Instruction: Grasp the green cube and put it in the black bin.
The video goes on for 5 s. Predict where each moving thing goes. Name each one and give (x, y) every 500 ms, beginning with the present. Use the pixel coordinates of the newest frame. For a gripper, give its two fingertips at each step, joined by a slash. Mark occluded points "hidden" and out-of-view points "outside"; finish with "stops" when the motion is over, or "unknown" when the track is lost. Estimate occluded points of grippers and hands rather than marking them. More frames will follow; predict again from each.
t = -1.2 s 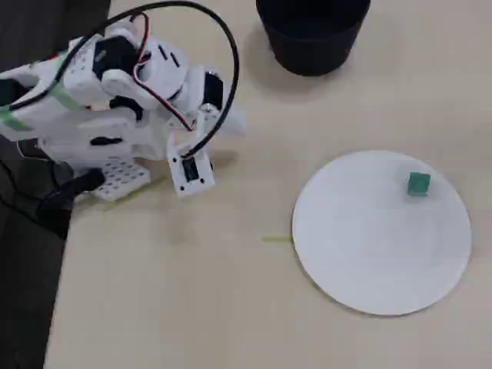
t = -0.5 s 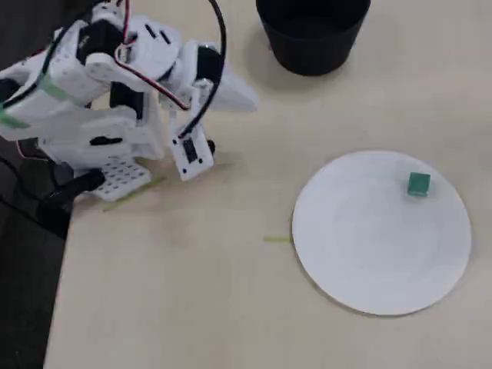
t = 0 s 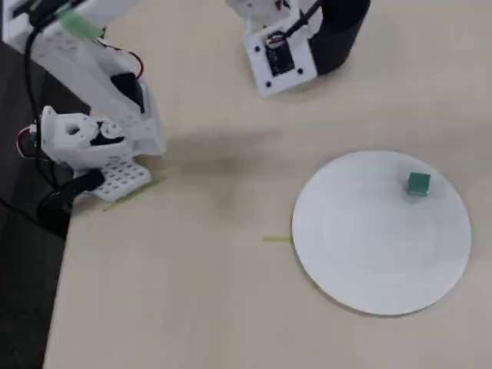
green cube: (418, 184) (418, 184) (418, 184) (418, 184) (418, 184) (418, 184) (417, 184) (408, 171) hidden hidden (318, 34)
white robot gripper: outside (391, 63)/(389, 31) (406, 138)/(413, 106) (407, 161)/(417, 131) (410, 179)/(420, 149) (415, 193)/(424, 165) (414, 193)/(420, 175) (405, 180)/(412, 161) outside outside (338, 3)/(337, 0)

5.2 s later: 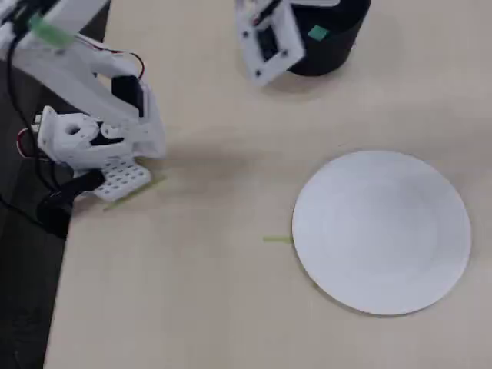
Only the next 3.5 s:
white robot gripper: (338, 3)/(337, 0) (288, 87)/(286, 82) (271, 122)/(270, 116) (270, 129)/(268, 123) stops

